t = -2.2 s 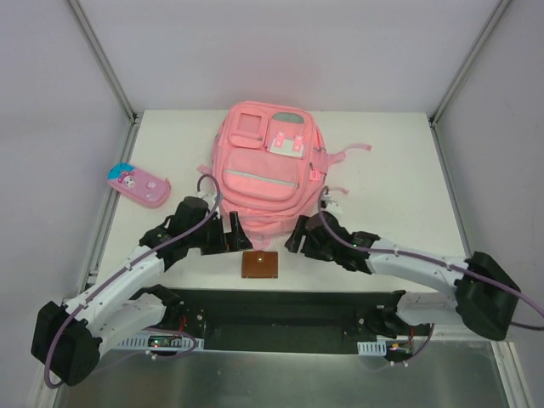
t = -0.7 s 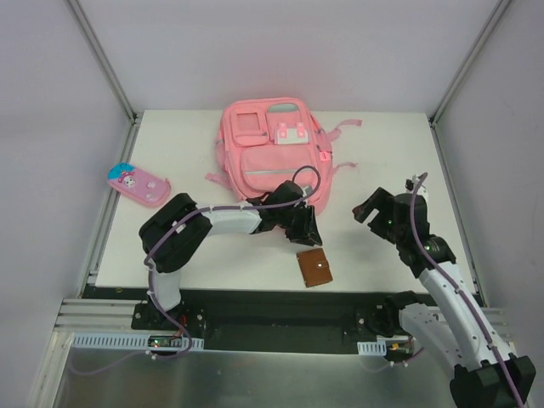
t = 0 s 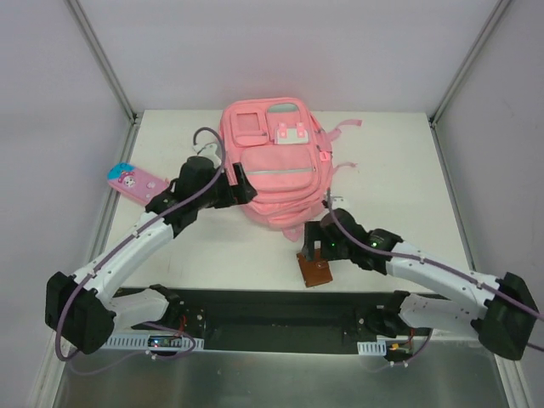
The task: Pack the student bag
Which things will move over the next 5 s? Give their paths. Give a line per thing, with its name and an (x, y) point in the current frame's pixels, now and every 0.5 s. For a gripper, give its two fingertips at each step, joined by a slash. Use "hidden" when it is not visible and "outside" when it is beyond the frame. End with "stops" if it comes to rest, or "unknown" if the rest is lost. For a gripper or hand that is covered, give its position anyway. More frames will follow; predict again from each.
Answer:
pink backpack: (276, 161) (276, 161) (276, 161) (276, 163) (271, 172) (267, 180) (262, 184) (257, 182) stops
brown leather wallet: (314, 267) (314, 267) (317, 265) (333, 255) (356, 241) stops
robot's left gripper: (231, 196)/(258, 193) (225, 199)/(250, 194) (238, 195)/(260, 190) (248, 198)/(255, 196) (242, 210)/(243, 210) (223, 216)/(240, 213) (233, 211)/(255, 209) (233, 212)/(258, 210) (233, 217)/(258, 212) (237, 225)/(260, 220) (238, 224)/(260, 219)
robot's right gripper: (304, 251)/(332, 248) (297, 259)/(325, 251) (299, 261)/(325, 254) (322, 244)/(344, 243) (348, 223)/(374, 231) (331, 192)/(356, 200) (314, 198)/(334, 208) (272, 227)/(292, 233) (307, 182)/(327, 187) (294, 176)/(306, 179) (295, 180)/(304, 181)

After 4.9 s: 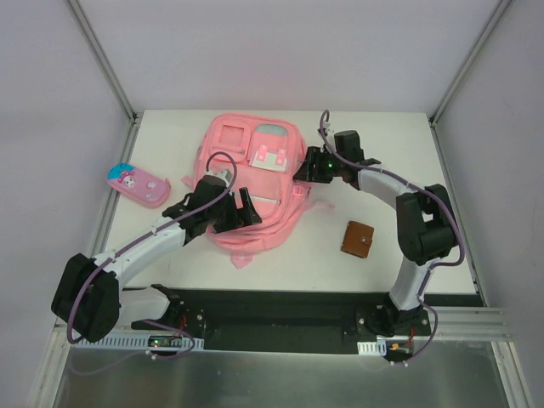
robot's right gripper: (294, 178)/(304, 179) (296, 182)/(300, 182) (293, 186)/(299, 186) (296, 187)/(296, 187) (294, 183)/(301, 182) (291, 188)/(297, 186) (294, 185)/(294, 185) (301, 175)/(301, 175) (299, 189)/(309, 185) (293, 183)/(301, 180) (290, 183)/(294, 181)

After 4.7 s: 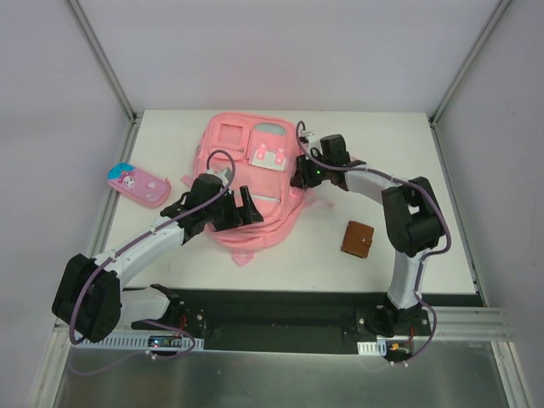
robot's left gripper: (239, 223)/(262, 218) (239, 223)/(262, 217) (239, 223)/(262, 218) (239, 223)/(262, 218) (239, 223)/(262, 218) (238, 222)/(261, 217) (238, 222)/(262, 217) (238, 218)/(261, 214) (216, 207)/(242, 202) (176, 222)/(202, 209) (209, 225)/(210, 225)
robot's right gripper: (291, 184)/(296, 182) (291, 184)/(296, 182) (291, 183)/(291, 183) (292, 182)/(293, 181) (289, 184)/(290, 183) (296, 180)/(296, 180) (298, 193)/(298, 193) (291, 212)/(291, 212) (280, 223)/(280, 223) (283, 219)/(283, 219) (285, 217)/(285, 217)

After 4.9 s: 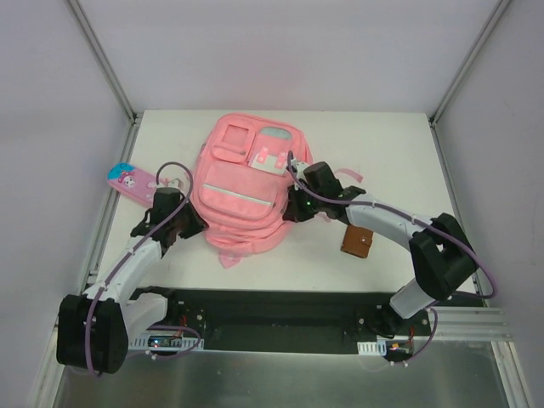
pink backpack: (251, 182) (257, 184) (264, 187) (271, 192) stops
robot's left gripper: (207, 225)/(208, 224) (221, 229)/(222, 229) (224, 228)/(225, 228) (222, 225)/(223, 225) (225, 226)/(225, 226) (226, 227)/(226, 226) (224, 224)/(225, 224) (219, 223)/(220, 222) (222, 227)/(223, 227) stops
robot's right gripper: (285, 217)/(285, 217) (286, 220)/(286, 220) (295, 226)/(295, 226) (294, 243)/(294, 243) (263, 249)/(263, 249) (233, 233)/(233, 233) (222, 223)/(222, 223) (214, 216)/(217, 216) (257, 203)/(275, 205) (294, 209)/(307, 216) (290, 213)/(300, 218)

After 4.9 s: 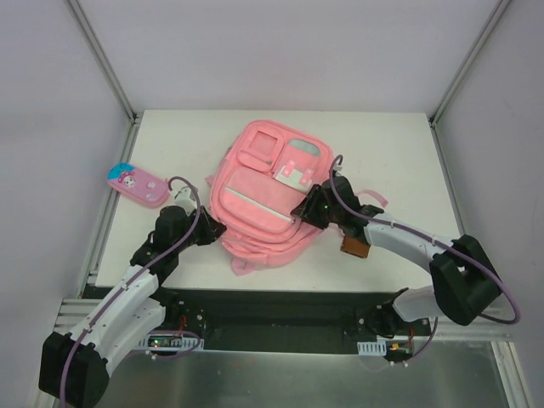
pink backpack: (273, 192) (272, 192) (271, 189) (269, 187) (267, 187) (265, 186) (265, 186) (265, 186) (265, 186) (266, 185) (270, 180)
pink and blue pencil case: (139, 184) (139, 184) (139, 184) (139, 184) (139, 184) (139, 184) (139, 184) (143, 178) (146, 179) (166, 179) (201, 193)
robot's left gripper: (224, 226)/(226, 226) (224, 226)/(226, 226) (212, 215)/(234, 212) (194, 200)/(218, 189) (146, 199)/(166, 177) (141, 210)/(153, 186) (140, 201)/(149, 179) (144, 190)/(145, 187) (144, 190)/(145, 187) (158, 194)/(159, 191) (188, 206)/(190, 204)
robot's right gripper: (291, 213)/(300, 218) (291, 216)/(293, 217) (296, 201)/(296, 202) (290, 196)/(291, 197) (289, 197)/(290, 197) (286, 195)/(286, 195) (286, 193)/(287, 194) (287, 193)/(288, 193) (289, 192)/(290, 192) (292, 189)/(293, 190) (292, 175)/(293, 176)

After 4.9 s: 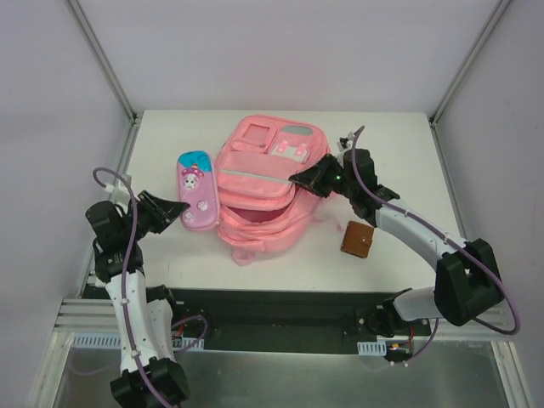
pink backpack: (270, 181) (266, 173) (262, 166) (263, 167) stops
pink and blue pencil case: (197, 190) (225, 216) (253, 241) (257, 245) (261, 249) (271, 254) (281, 259) (283, 260) (285, 260) (281, 262) (275, 263)
robot's left gripper: (184, 204)/(186, 202) (214, 221)/(215, 221) (235, 245)/(237, 244) (231, 227)/(234, 226) (241, 247)/(244, 246) (256, 253)/(259, 253) (256, 249)/(264, 250) (259, 251)/(273, 256) (266, 255)/(276, 261) (271, 258)/(273, 259) (257, 257)/(260, 259)
robot's right gripper: (293, 178)/(293, 179) (289, 159)/(290, 159) (289, 158)/(290, 159) (292, 161)/(293, 162) stops

